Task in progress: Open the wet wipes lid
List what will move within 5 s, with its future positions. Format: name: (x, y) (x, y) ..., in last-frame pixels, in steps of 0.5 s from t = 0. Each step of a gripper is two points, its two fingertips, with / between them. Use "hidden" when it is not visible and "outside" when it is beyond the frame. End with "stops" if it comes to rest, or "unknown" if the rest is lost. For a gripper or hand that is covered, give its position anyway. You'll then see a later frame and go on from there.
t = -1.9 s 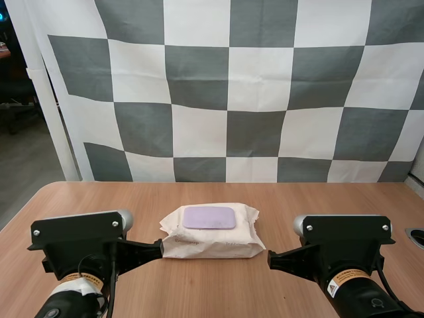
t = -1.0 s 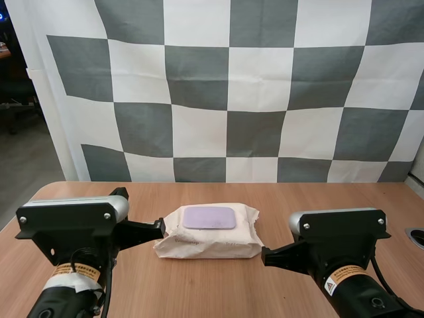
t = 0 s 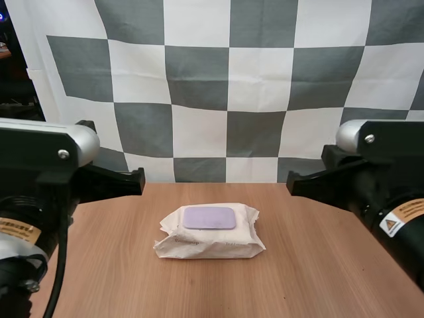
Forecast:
robot's left gripper: (92, 132)/(92, 132) (83, 135)/(83, 135) (122, 172)/(122, 172) (115, 176)/(148, 194) (128, 205)/(157, 226) (135, 215)/(159, 239) (149, 225)/(169, 252) (156, 220)/(176, 243) (173, 224)/(189, 245) (180, 228)/(189, 237) (189, 234)/(190, 235)
robot's right gripper: (327, 154)/(327, 154) (340, 128)/(340, 128) (298, 155)/(298, 155) (288, 167)/(310, 146) (277, 185)/(308, 154) (272, 191)/(300, 162) (265, 192)/(292, 166) (263, 192)/(291, 167) (260, 195)/(288, 170) (256, 200)/(283, 176) (246, 212)/(270, 185)

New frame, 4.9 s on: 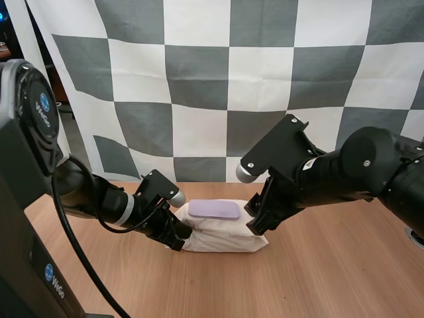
wet wipes pack with purple lid: (216, 226) (216, 227) (217, 227) (217, 227) (217, 227) (216, 225) (216, 223) (216, 221) (215, 216) (213, 221) (213, 223)
robot's right gripper: (252, 207)/(277, 181) (233, 220)/(248, 191) (227, 222)/(234, 190) (216, 225)/(221, 193) (217, 223)/(221, 193) (219, 210)/(219, 205) (219, 210)/(219, 205) (213, 200)/(214, 195) (212, 191)/(213, 185) (211, 189)/(211, 189) (211, 209)/(214, 193)

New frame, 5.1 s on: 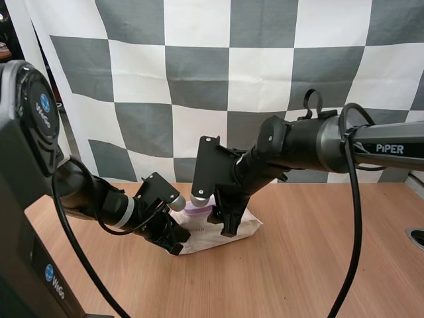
robot's left gripper: (186, 237)/(187, 238) (186, 238)/(187, 239) (186, 238)/(187, 239) (186, 238)/(186, 239) (186, 238)/(187, 239) (187, 239)/(188, 239) (188, 239)/(188, 240) (189, 239)/(189, 240) (190, 238)/(196, 248) (194, 207)/(204, 236) (192, 183)/(207, 210)
robot's right gripper: (212, 218)/(216, 187) (212, 210)/(217, 179) (212, 212)/(217, 182) (214, 192)/(214, 190) (207, 176)/(208, 174) (201, 180)/(203, 174) (202, 185)/(203, 182) (199, 190)/(205, 169) (209, 162)/(219, 137) (263, 136)/(287, 101) (274, 117)/(314, 80)

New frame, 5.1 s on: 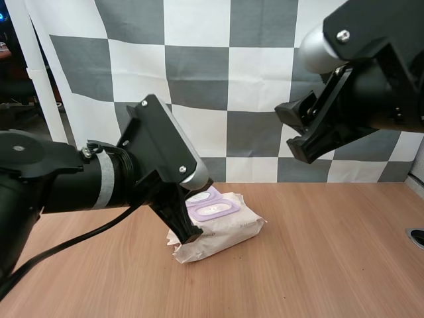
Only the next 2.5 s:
robot's left gripper: (199, 180)/(207, 192) (201, 180)/(201, 181) (129, 167)/(129, 167) (125, 200)/(125, 200) (131, 221)/(131, 221) (131, 226)/(132, 226)
robot's right gripper: (280, 113)/(323, 76) (325, 80)/(338, 72) (310, 112)/(310, 112) (294, 191)/(294, 191) (295, 228)/(295, 228) (302, 237)/(302, 237)

